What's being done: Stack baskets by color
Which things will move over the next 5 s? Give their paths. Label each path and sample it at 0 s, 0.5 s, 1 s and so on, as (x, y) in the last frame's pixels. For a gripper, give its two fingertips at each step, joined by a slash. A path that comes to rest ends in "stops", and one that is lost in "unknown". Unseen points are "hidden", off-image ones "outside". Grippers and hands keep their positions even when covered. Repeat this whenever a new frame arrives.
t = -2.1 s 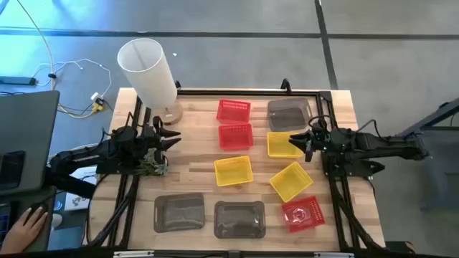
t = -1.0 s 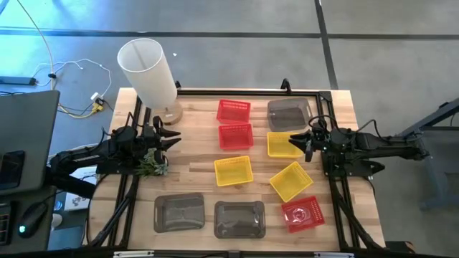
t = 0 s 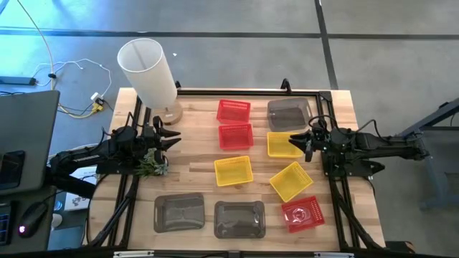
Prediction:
robot's right gripper: (288, 140)/(290, 137) (288, 140)/(290, 137) (288, 140)/(290, 136) (288, 140)/(290, 137) (288, 136)/(289, 132) (291, 129)/(293, 122) (286, 137)/(289, 129) (282, 148)/(286, 141) (284, 154)/(287, 147) (283, 155)/(286, 148) (282, 158)/(285, 151)

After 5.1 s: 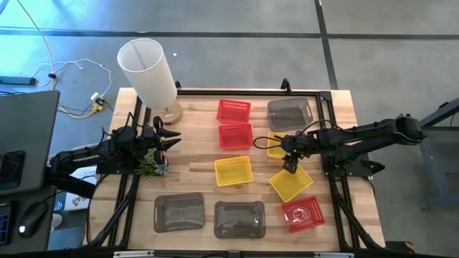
yellow plastic basket: (285, 145) (285, 144) (286, 143) (284, 141) (279, 147) (283, 163) (293, 174) (294, 177) stops
robot's right gripper: (283, 158)/(286, 151) (286, 160)/(289, 154) (287, 155)/(287, 154) (284, 152)/(284, 152) (282, 162)/(282, 162) (291, 181)/(291, 181) (305, 187)/(305, 187) (305, 187)/(305, 187) (303, 190)/(303, 190) stops

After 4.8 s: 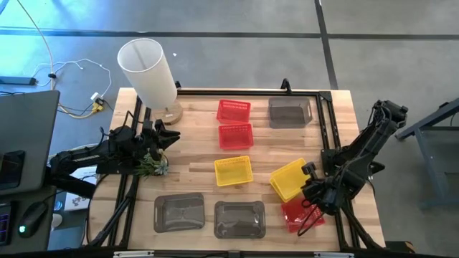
robot's left gripper: (180, 134)/(180, 137) (180, 134)/(180, 137) (180, 134)/(180, 137) (180, 134)/(180, 137) (180, 134)/(180, 137) (178, 132)/(178, 136) (179, 135)/(179, 140) (183, 148)/(182, 153) (183, 180)/(182, 184) (183, 192)/(182, 197) (184, 194)/(184, 199)
robot's right gripper: (302, 188)/(302, 188) (301, 189)/(301, 189) (300, 189)/(300, 189) (300, 190)/(298, 186) (291, 184)/(291, 177) (281, 166)/(284, 160) (277, 160)/(280, 155) (276, 160)/(279, 155) (276, 162)/(279, 157) stops

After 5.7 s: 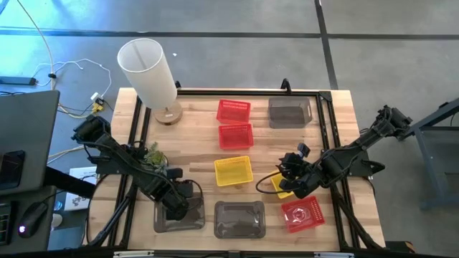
gray translucent basket: (179, 212) (179, 211) (179, 212) (186, 205) (202, 205) (219, 208) (229, 210) (233, 208) (234, 211) (235, 213) (233, 215)
robot's left gripper: (184, 193)/(184, 198) (184, 194)/(184, 194) (183, 194)/(183, 194) (187, 185)/(187, 185) (208, 178)/(208, 178) (223, 188)/(223, 188) (234, 190)/(234, 190) (237, 188)/(237, 188) (238, 192)/(238, 192) (239, 195)/(239, 195) (237, 198)/(237, 198)
robot's right gripper: (276, 166)/(279, 160) (276, 166)/(279, 160) (275, 166)/(278, 161) (275, 166)/(278, 161) (274, 158)/(277, 153) (272, 149)/(276, 145) stops

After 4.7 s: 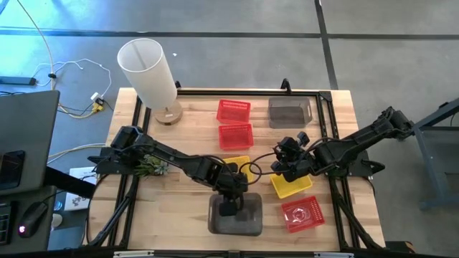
red plastic basket: (236, 137) (236, 137) (236, 137) (236, 137) (236, 137) (236, 137) (236, 137) (236, 137) (236, 136) (241, 140) (248, 145)
robot's left gripper: (239, 196)/(239, 196) (238, 197)/(238, 198) (238, 195)/(237, 201) (229, 177)/(228, 183) (219, 161)/(218, 167) (212, 161)/(213, 166) (211, 160)/(212, 166) (213, 155)/(214, 161) stops
robot's right gripper: (273, 148)/(277, 144) (274, 150)/(277, 146) (274, 150)/(277, 146) (269, 151)/(273, 146) (259, 146)/(261, 141) (248, 147)/(248, 141) (243, 149)/(243, 144) (243, 150)/(243, 145) (245, 147)/(245, 145) (246, 148)/(246, 148) (256, 154)/(256, 154)

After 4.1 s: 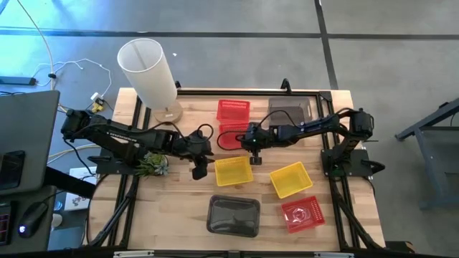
red plastic basket: (236, 136) (242, 141) (249, 145) (263, 171) (279, 192) (294, 205) (301, 208) stops
robot's left gripper: (214, 155)/(214, 161) (214, 156)/(214, 162) (213, 156)/(214, 162) (213, 159)/(214, 164) (213, 165)/(213, 170) (215, 169)/(216, 173) (218, 167)/(219, 172) (219, 166)/(220, 171) (220, 165)/(221, 170) (220, 165)/(221, 170) (221, 155)/(222, 160)
robot's right gripper: (245, 146)/(245, 146) (247, 147)/(247, 147) (259, 158)/(259, 158) (275, 183)/(275, 183) (294, 206)/(294, 206) (311, 216)/(311, 216) (317, 219)/(317, 219) (318, 220)/(318, 220) (317, 221)/(317, 221) (317, 223)/(316, 218) (312, 223)/(312, 216)

